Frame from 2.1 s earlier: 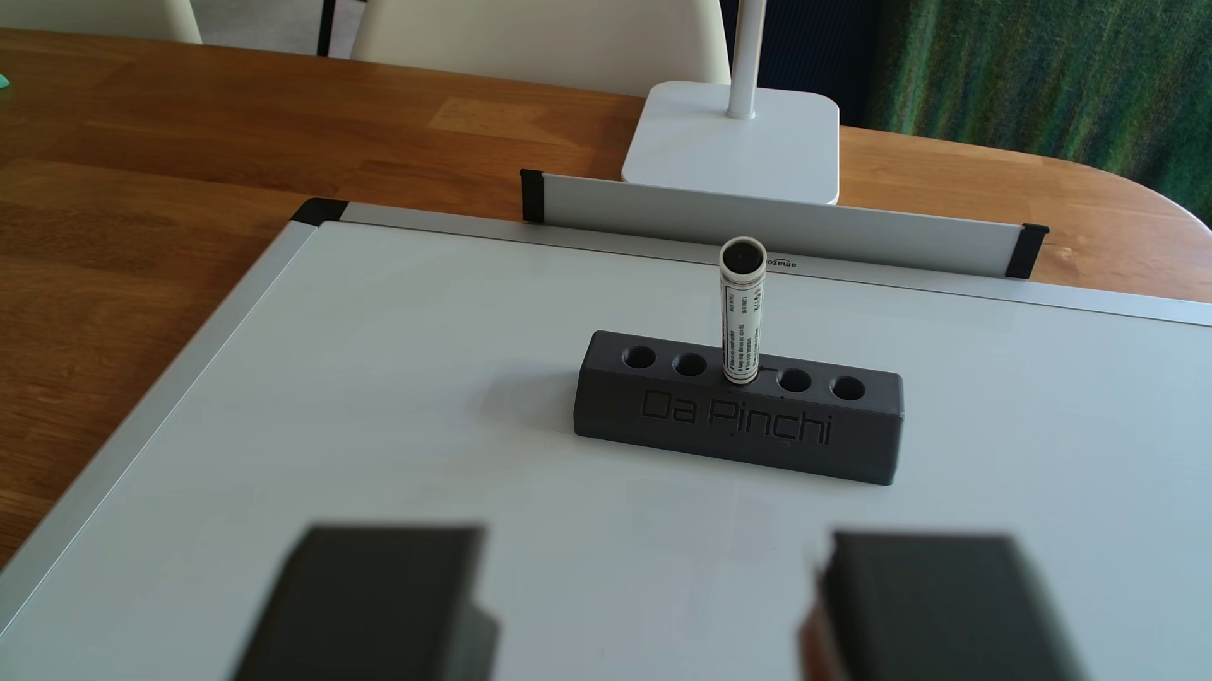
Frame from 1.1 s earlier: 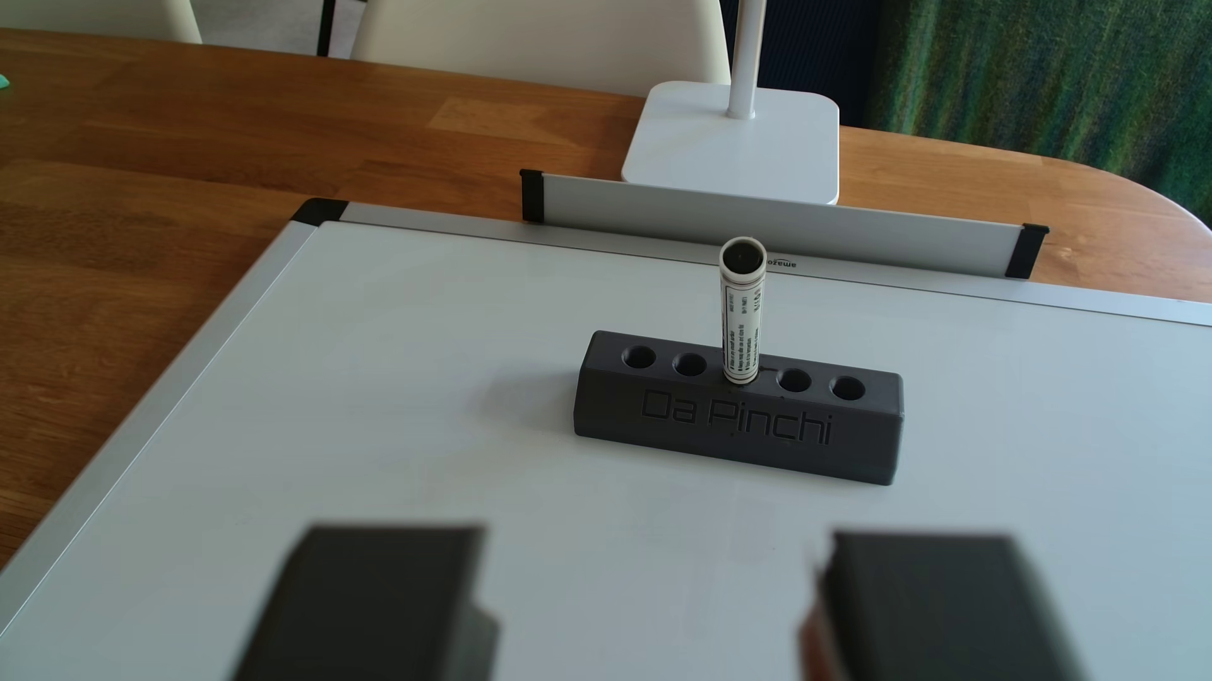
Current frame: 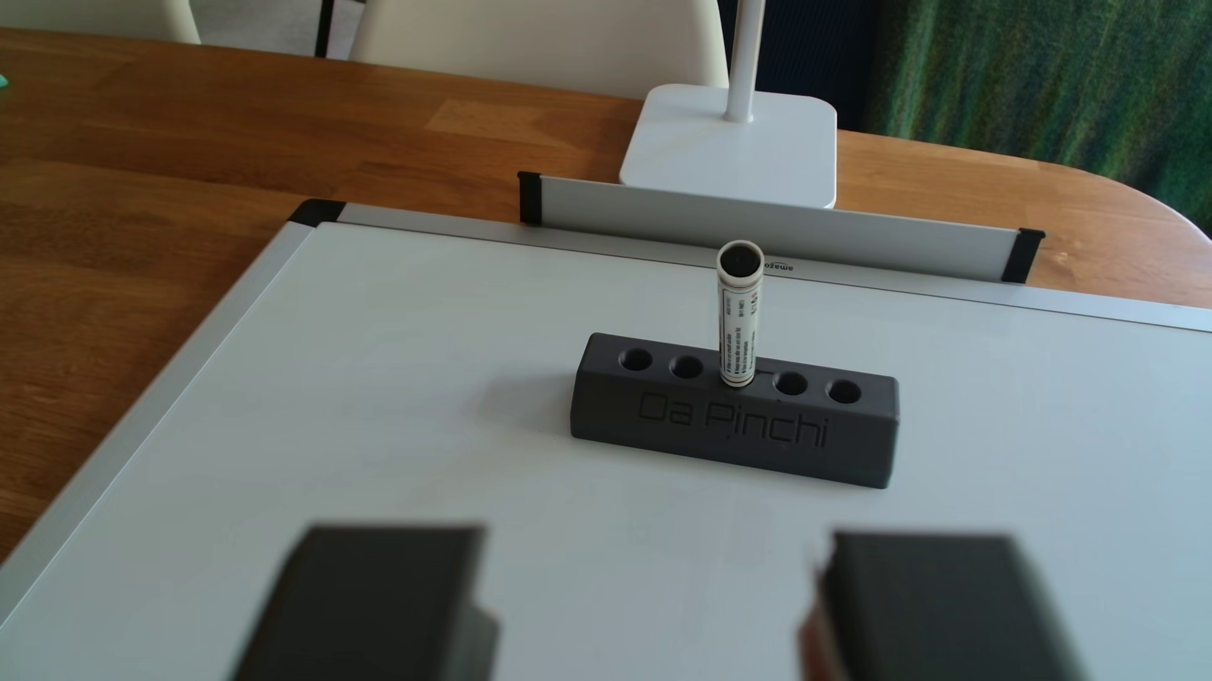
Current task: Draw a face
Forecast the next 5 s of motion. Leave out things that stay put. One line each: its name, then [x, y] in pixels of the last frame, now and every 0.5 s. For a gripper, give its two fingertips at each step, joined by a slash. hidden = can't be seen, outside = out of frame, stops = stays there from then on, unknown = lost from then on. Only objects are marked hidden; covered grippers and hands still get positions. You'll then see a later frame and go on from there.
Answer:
whiteboard marker: [739, 322] [675, 419] [611, 516] [625, 537] [658, 538] [658, 525] [607, 489] [616, 477] [640, 470] [665, 463] [659, 473]

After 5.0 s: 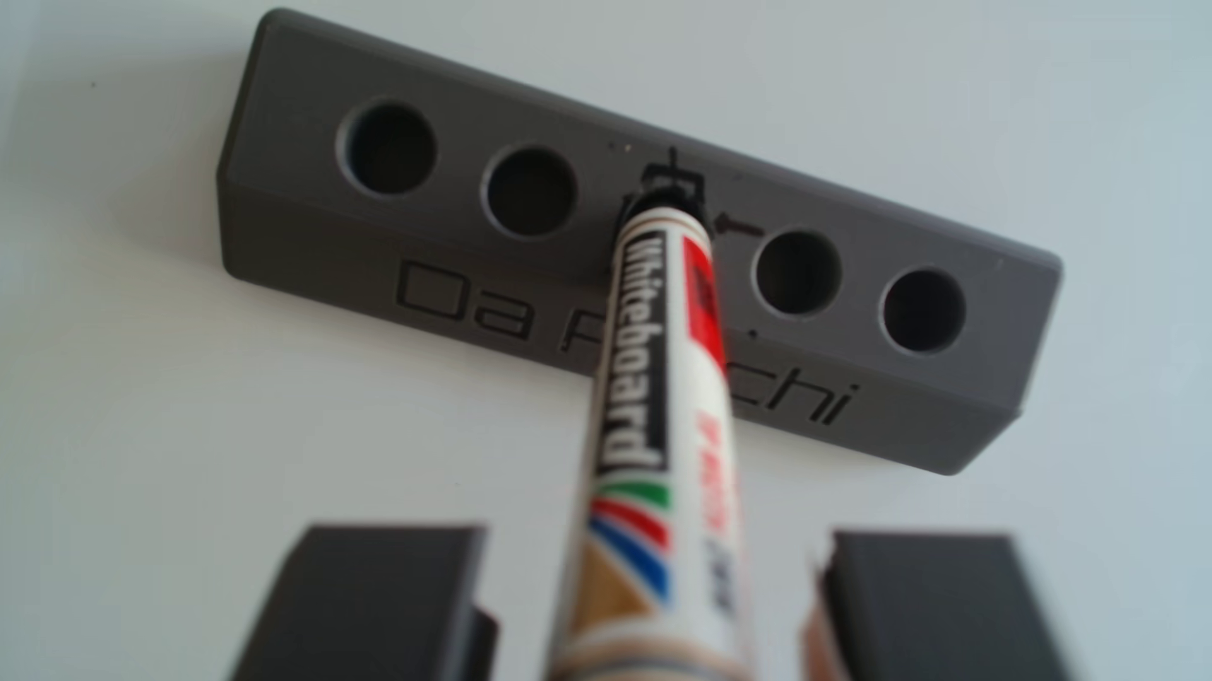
whiteboard marker: [659, 473] [605, 456] [595, 448] [617, 446] [625, 446] [631, 446] [642, 445] [646, 451] [648, 452] [649, 444] [650, 437]
black two-finger gripper: [401, 528]/[918, 535] [401, 528]/[918, 535] [401, 528]/[918, 535] [405, 530]/[911, 533] [415, 530]/[903, 533] [451, 530]/[867, 533] [469, 532]/[847, 533] stops

